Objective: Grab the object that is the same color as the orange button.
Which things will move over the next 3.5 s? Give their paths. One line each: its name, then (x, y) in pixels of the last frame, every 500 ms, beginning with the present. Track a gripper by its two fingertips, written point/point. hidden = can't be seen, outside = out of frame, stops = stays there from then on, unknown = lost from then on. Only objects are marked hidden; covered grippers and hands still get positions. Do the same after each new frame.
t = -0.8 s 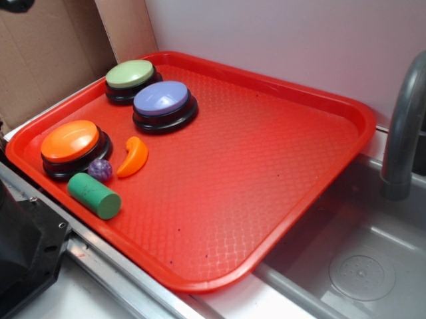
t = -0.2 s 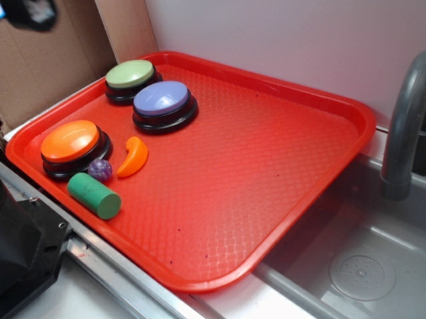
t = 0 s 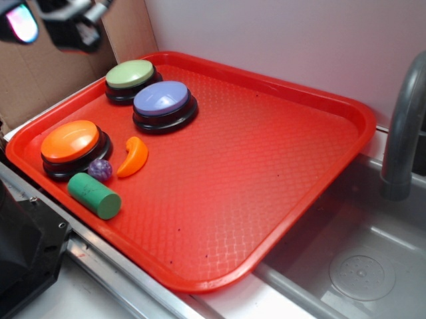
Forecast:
orange crescent-shaped toy slice: (134, 158) (134, 158) (138, 157) (146, 154) (154, 152) (154, 152) (148, 154) (145, 154)
robot's right gripper: (35, 46)/(84, 52) (96, 116)/(153, 119) (127, 153)/(177, 154) (138, 152)/(187, 153) (138, 160)/(186, 157) (132, 165)/(178, 156) (138, 162)/(165, 156) (139, 160)/(164, 155)

